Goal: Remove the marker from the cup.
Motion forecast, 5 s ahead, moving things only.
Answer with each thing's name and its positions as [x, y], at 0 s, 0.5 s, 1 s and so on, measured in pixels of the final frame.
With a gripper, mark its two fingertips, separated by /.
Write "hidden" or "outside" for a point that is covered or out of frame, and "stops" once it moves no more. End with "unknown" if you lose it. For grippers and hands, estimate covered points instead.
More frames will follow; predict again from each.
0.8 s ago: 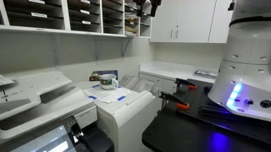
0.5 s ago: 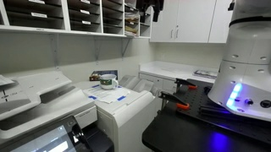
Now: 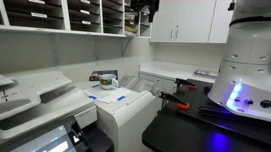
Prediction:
gripper: [149, 22]/[136, 23] [135, 40]/[121, 40] [127, 56]/[115, 56] [124, 60]/[112, 59] [119, 67]/[110, 65] [113, 73]/[109, 70] [111, 78]/[107, 75] [109, 80]/[106, 78] [107, 81]/[105, 80] [101, 69]/[100, 68] [103, 74]/[101, 74]

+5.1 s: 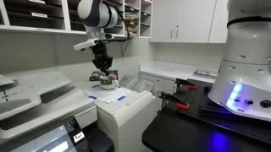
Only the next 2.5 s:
marker with red cap: [107, 76] [109, 86] [108, 91] [107, 94] [105, 97] [104, 99]
gripper: [107, 76]/[105, 76] [111, 86]/[107, 87] [111, 90]/[107, 91] [107, 91]/[103, 92] [113, 86]/[102, 88] unknown

